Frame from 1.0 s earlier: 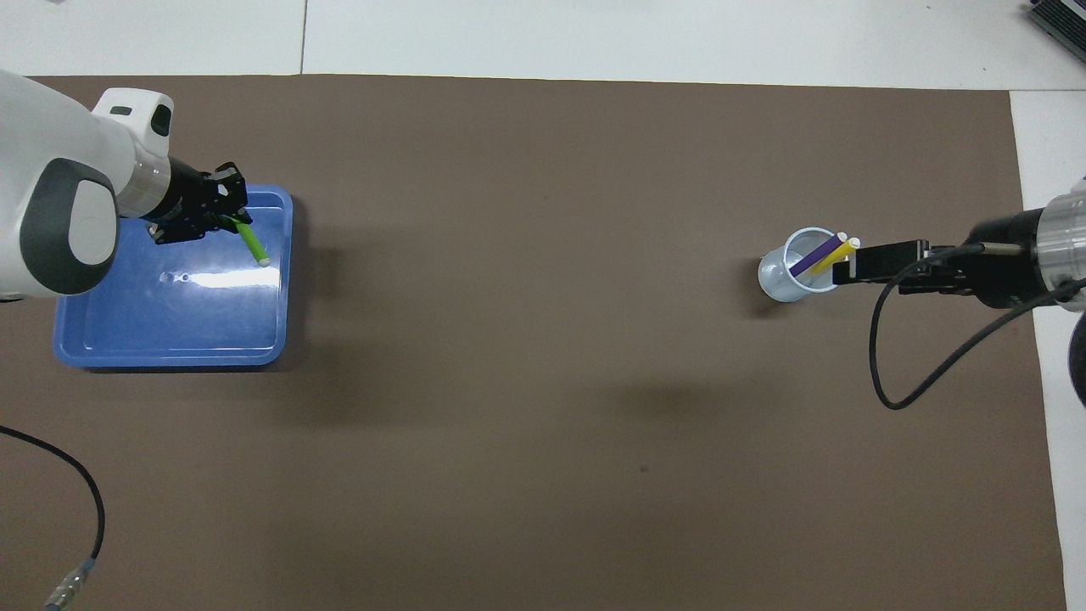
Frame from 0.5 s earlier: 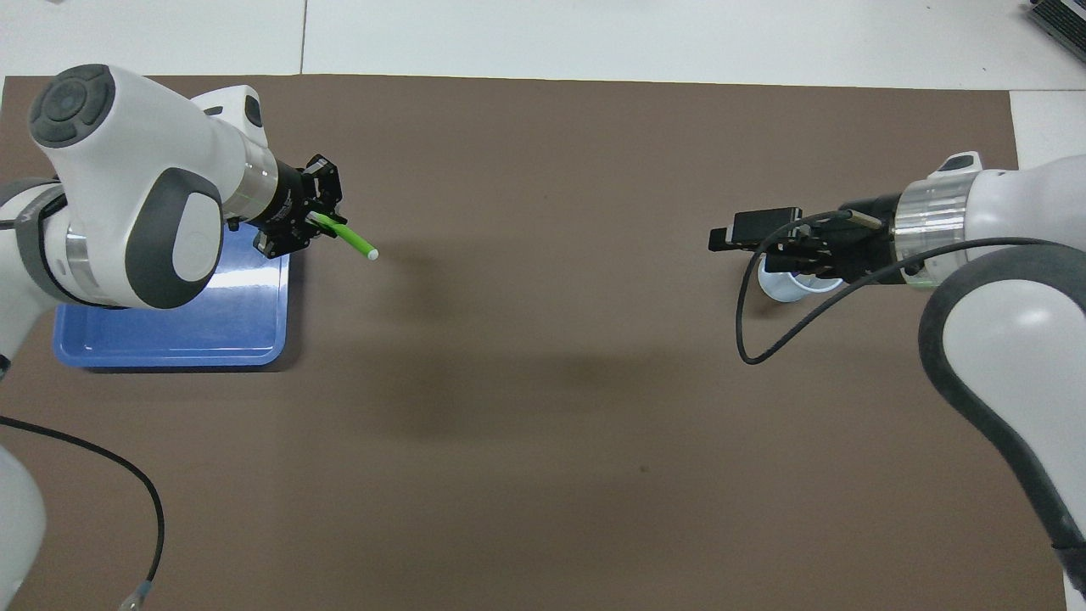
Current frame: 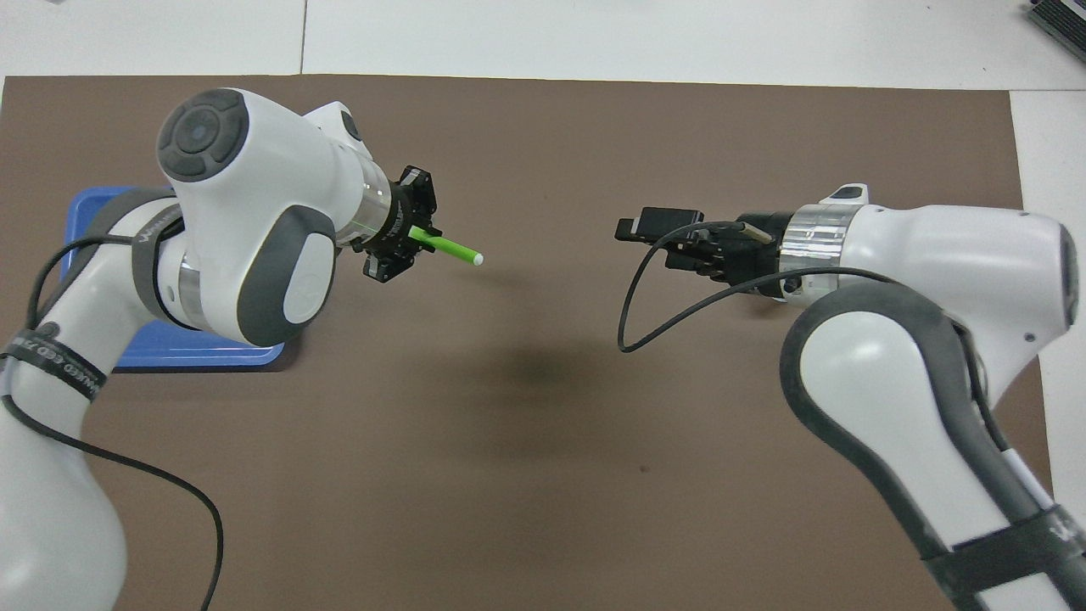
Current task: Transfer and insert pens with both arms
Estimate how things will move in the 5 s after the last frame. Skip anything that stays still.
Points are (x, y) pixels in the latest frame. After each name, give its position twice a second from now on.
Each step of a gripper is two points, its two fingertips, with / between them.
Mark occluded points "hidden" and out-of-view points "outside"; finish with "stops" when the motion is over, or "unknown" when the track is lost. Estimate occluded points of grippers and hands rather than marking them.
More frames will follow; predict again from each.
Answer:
green pen: (445, 246) (532, 255) (592, 264) (609, 263) (613, 260) (617, 258) (629, 254) (694, 247) (790, 256) (846, 268) (835, 268)
robot's left gripper: (435, 231)/(430, 242) (543, 244)/(539, 257) (579, 251)/(576, 264) (594, 247)/(592, 261) (598, 245)/(595, 258) (605, 243)/(602, 256) (610, 224)/(600, 273) (578, 189)/(568, 265) (483, 138)/(483, 214) (383, 133)/(369, 205) (322, 204)/(267, 250)
robot's right gripper: (665, 259)/(621, 231) (637, 276)/(593, 253) (632, 274)/(599, 259) (626, 271)/(604, 261) (631, 264)/(616, 258) (630, 262)/(620, 257) (643, 256)/(633, 251) (721, 248)/(709, 246) (816, 257)/(802, 258) (877, 269)/(862, 272) (855, 269)/(840, 272)

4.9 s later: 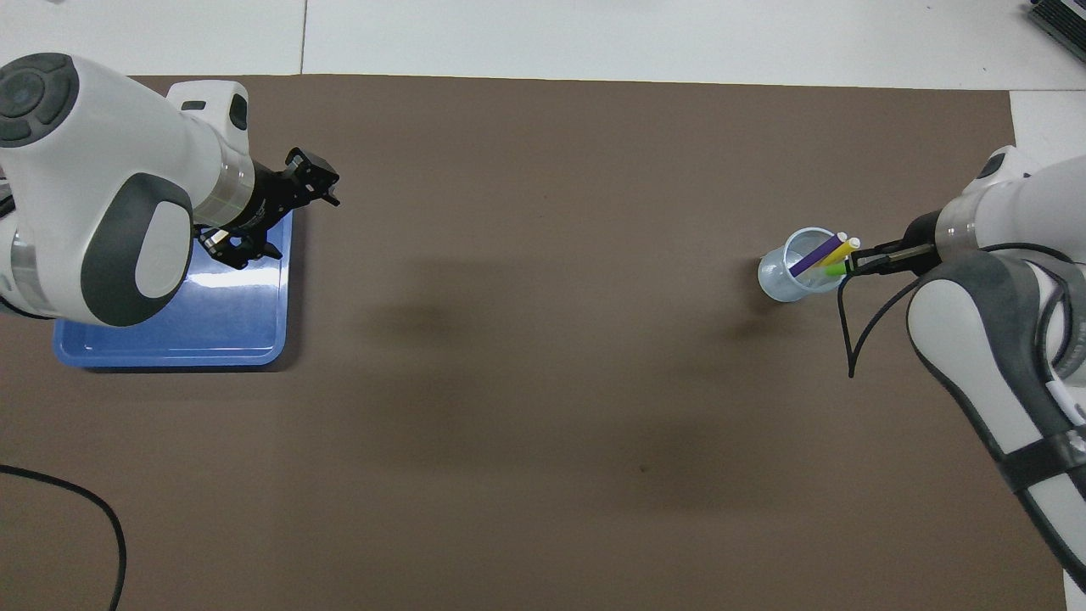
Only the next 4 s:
robot's left gripper: (330, 197)/(278, 247) (276, 246)/(201, 269) (265, 261)/(187, 274) (252, 261)/(174, 276) (256, 260)/(173, 264) (253, 288)/(164, 285) (253, 314)/(168, 313) (251, 290)/(168, 290) (247, 285)/(165, 287)
robot's right gripper: (859, 269)/(845, 271) (862, 263)/(829, 267) (947, 243)/(877, 254) (1014, 251)/(934, 265) (1010, 255)/(930, 269) stops

